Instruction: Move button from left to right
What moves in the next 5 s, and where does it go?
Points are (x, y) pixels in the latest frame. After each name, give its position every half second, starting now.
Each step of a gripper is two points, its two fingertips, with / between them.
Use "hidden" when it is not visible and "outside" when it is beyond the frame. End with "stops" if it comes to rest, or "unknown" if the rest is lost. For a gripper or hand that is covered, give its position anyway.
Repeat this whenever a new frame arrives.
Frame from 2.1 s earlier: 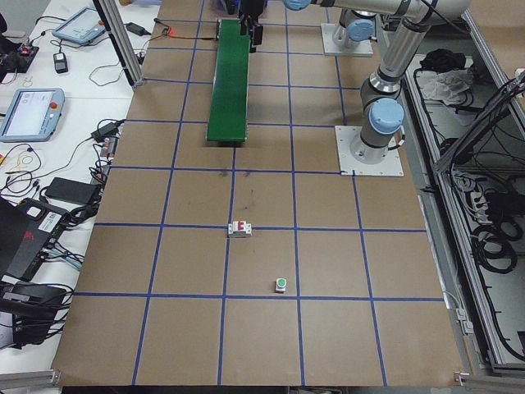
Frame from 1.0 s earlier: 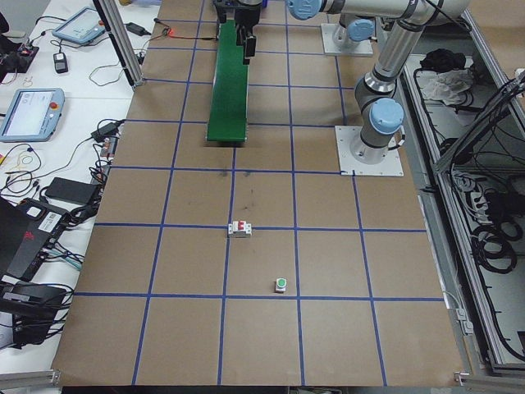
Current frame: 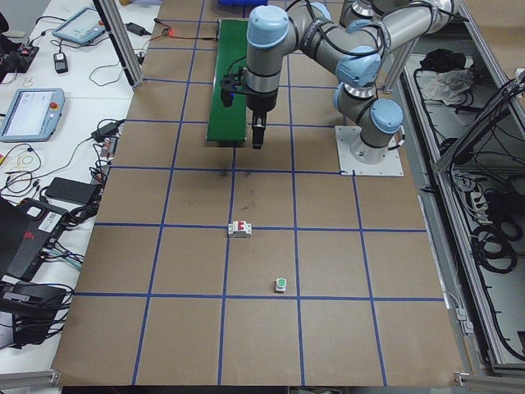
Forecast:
green push button: (281, 285) (281, 285) (281, 285) (281, 285) (281, 285) hidden hidden hidden hidden (258, 231) (245, 192)
robot's left gripper: (257, 146)/(258, 124) (266, 231)/(270, 204) (268, 275)/(274, 247) (272, 295)/(277, 267) (276, 299)/(280, 272) (277, 297)/(280, 277) (278, 293)/(279, 282) (280, 288)/(280, 288) (288, 287)/(288, 287) (268, 250)/(268, 250) (234, 190)/(234, 190)

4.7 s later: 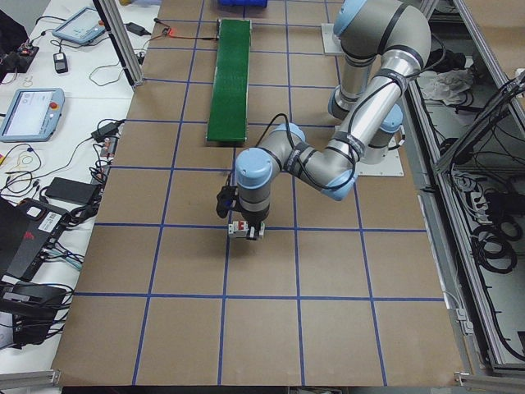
green push button: (258, 231) (238, 172) (224, 126) (226, 117) (227, 117) (228, 117) (226, 119) (224, 120) (223, 119) stops
robot's left gripper: (256, 232)/(256, 232) (226, 169)/(226, 169) (222, 122)/(222, 122) (224, 119)/(224, 119) (225, 122)/(225, 122) (226, 121)/(226, 121) (228, 118)/(228, 118) (224, 120)/(224, 120) (222, 120)/(222, 120) (214, 118)/(235, 117) (210, 119)/(231, 118)

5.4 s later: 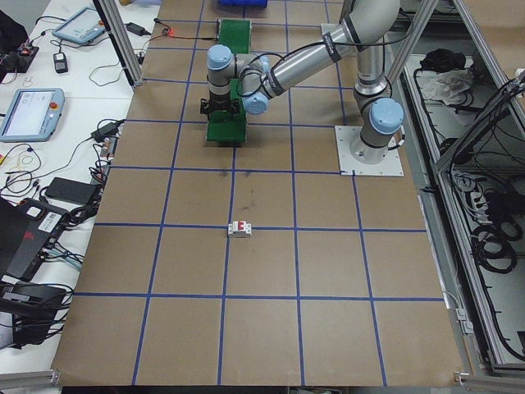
green push button: hidden hidden hidden hidden hidden (228, 68) (229, 62) (229, 55) (230, 49) (231, 43) (231, 38)
robot's left gripper: (209, 119)/(231, 118) (208, 116)/(229, 115) (209, 116)/(227, 107) (214, 112)/(220, 96) (225, 112)/(224, 96) (225, 78)/(222, 61) (224, 57)/(221, 40) (226, 52)/(224, 35) stops
robot's right gripper: outside outside outside outside outside (235, 5)/outside (226, 15)/(227, 8) (225, 26)/(226, 21) (224, 37)/(226, 32) (228, 46)/(230, 39) (233, 44)/(233, 44)

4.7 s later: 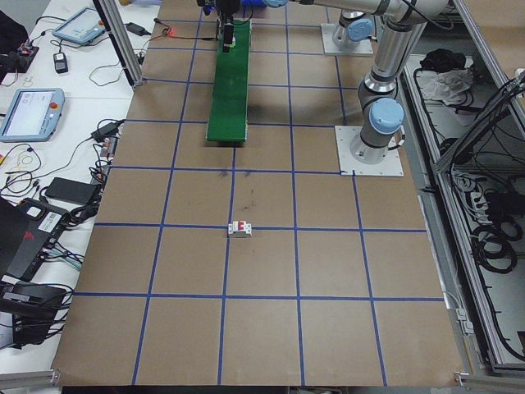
robot's right gripper: (231, 47)/(231, 43) (233, 42)/(233, 42) (231, 34)/(231, 34) (234, 2)/(234, 2) outside outside outside outside outside outside outside

